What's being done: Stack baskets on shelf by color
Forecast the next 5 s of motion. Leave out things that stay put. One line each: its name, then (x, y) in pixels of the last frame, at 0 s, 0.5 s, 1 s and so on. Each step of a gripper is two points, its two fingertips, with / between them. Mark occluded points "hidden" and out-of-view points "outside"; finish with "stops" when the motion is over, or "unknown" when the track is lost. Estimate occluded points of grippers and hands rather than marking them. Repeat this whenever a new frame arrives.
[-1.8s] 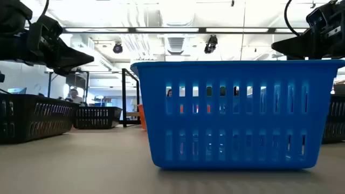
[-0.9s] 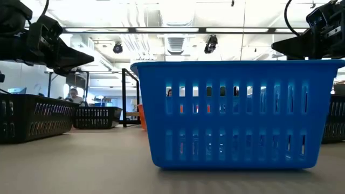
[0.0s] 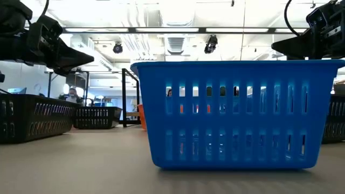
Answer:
orange plastic basket: (176, 117) (176, 117) (176, 117) (176, 117) (176, 117) (176, 117) (176, 117) (176, 117) (181, 100) (179, 89) (171, 87)
robot's right gripper: (271, 58)/(271, 58) (271, 58)/(271, 58) (271, 58)/(271, 58) (271, 58)/(271, 58) (269, 27)/(269, 27) (256, 40)/(256, 40) (214, 64)/(210, 67) (197, 107)/(189, 108) (190, 116)/(189, 115) (195, 67)/(195, 67) (193, 92)/(193, 92)

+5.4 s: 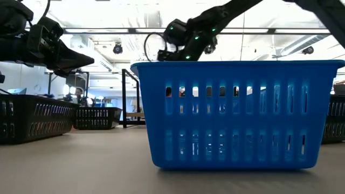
orange plastic basket: (164, 85) (162, 93) (179, 86) (226, 96) (226, 98) (227, 100) stops
black plastic basket: (321, 119) (321, 119) (321, 119) (321, 119) (321, 119) (321, 119) (321, 119) (321, 119) (297, 101) (221, 66) (159, 70)
blue plastic basket: (237, 114) (237, 114) (237, 114) (237, 114) (237, 114) (237, 114) (237, 114) (237, 114) (232, 113) (225, 113) (225, 113)
robot's right gripper: (164, 96)/(164, 96) (150, 98)/(150, 98) (184, 95)/(184, 95) (229, 92)/(229, 92) (234, 101)/(233, 101) (231, 83)/(229, 81) (275, 56)/(268, 58) outside/(323, 75) outside/(336, 119) (208, 30)/(207, 30) (156, 83)/(156, 83)

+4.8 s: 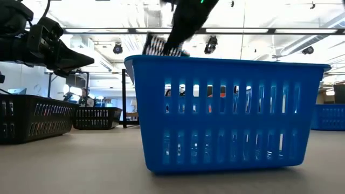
black plastic basket: (165, 54) (152, 89) (145, 103) stops
blue plastic basket: (225, 113) (225, 113) (225, 113) (225, 113) (225, 113) (225, 113) (225, 113) (228, 113) (235, 112) (228, 110) (215, 109)
robot's right gripper: (164, 54)/(164, 54) (147, 96)/(147, 96) (142, 103)/(143, 102) (151, 78)/(152, 77) (176, 60)/(173, 61) outside/(270, 14) outside (253, 63)/(225, 71) (248, 4)/(221, 28) (280, 66)/(227, 83) (295, 50)/(237, 71)

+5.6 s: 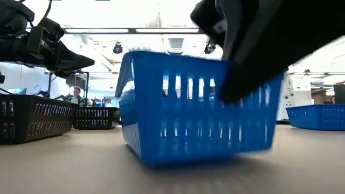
blue plastic basket: (199, 107) (189, 91) (183, 85) (185, 94) (187, 102) stops
robot's right gripper: (222, 94)/(221, 94) (186, 52)/(186, 52) (186, 89)/(186, 89) (186, 96)/(186, 96) (186, 87)/(186, 86) (155, 78)/(157, 77) (144, 93)/(147, 91) (148, 96)/(149, 96) (155, 95)/(155, 95) (162, 89)/(162, 88) (195, 53)/(191, 55)

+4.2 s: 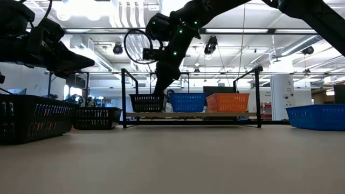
orange plastic basket: (43, 117) (43, 117) (43, 117) (43, 117) (43, 117) (43, 117) (43, 117) (43, 117) (74, 100) (150, 55) (211, 53)
robot's left gripper: (92, 67)/(92, 67) (92, 67)/(92, 67) (92, 67)/(92, 67) (95, 54)/(95, 54) (107, 9)/(107, 9) (84, 53)/(84, 53) (47, 81)/(45, 82) (50, 104)/(44, 107) (48, 92)/(48, 92) (100, 14)/(100, 14) (228, 38)/(228, 38)
robot's right gripper: (156, 96)/(156, 95) (165, 69)/(165, 69) (237, 50)/(231, 53) (301, 55)/(290, 59) (299, 67)/(289, 69) (332, 52)/(317, 55) (336, 50)/(320, 53) (335, 51)/(320, 54) (339, 48)/(323, 51) outside outside

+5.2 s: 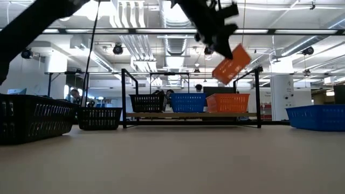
orange plastic basket: (232, 64) (226, 85) (226, 100) stops
blue plastic basket: hidden hidden hidden hidden hidden hidden hidden hidden hidden (337, 99) (220, 64)
robot's left gripper: (228, 58)/(228, 58) (223, 79)/(223, 79) (222, 78)/(224, 79) (213, 55)/(215, 56) (165, 38)/(165, 38) (128, 69)/(129, 69) (158, 66)/(159, 64) (157, 67)/(159, 65) (157, 67)/(158, 65) (168, 88)/(170, 87) (173, 93)/(176, 91)
robot's right gripper: outside outside outside outside outside outside outside outside outside outside (218, 44)/(218, 44)

